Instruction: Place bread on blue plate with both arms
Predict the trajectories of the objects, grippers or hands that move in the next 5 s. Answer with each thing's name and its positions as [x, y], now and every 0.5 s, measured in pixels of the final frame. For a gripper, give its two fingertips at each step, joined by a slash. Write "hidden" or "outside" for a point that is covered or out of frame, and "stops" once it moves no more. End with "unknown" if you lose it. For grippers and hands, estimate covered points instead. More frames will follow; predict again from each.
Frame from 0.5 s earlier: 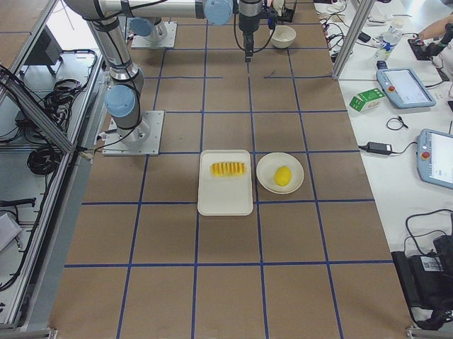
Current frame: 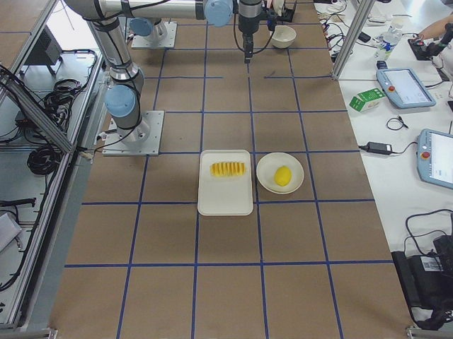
blue plate: hidden hidden hidden hidden [251, 3] [251, 3] [251, 3] [250, 2] [250, 1] [249, 0] [250, 17]
left gripper: [248, 64]/[248, 59] [248, 68]/[248, 64] [249, 72]/[249, 68] [244, 101]/[245, 96] [239, 134]/[240, 129] [235, 165]/[235, 158] [232, 179]/[232, 171] [231, 178]/[231, 170] [232, 175]/[232, 167] [233, 172]/[233, 164] [235, 167]/[235, 161]

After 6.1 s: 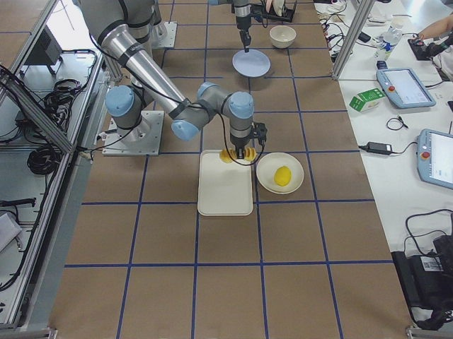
yellow ridged bread: [237, 155] [247, 118] [248, 87] [247, 74] [245, 72] stops
blue plate: [251, 63] [248, 72] stops
left gripper: [241, 158]/[241, 152] [250, 121]/[250, 115] [251, 91]/[251, 85] [248, 77]/[248, 72] [245, 76]/[246, 70] [248, 76]/[248, 71] [258, 76]/[258, 71] [264, 75]/[265, 70] [260, 70]/[261, 66] [257, 67]/[258, 62] [257, 65]/[257, 61]
right gripper: [246, 52]/[246, 49] [243, 61]/[243, 58] [244, 46]/[244, 43] outside outside outside outside outside outside outside outside

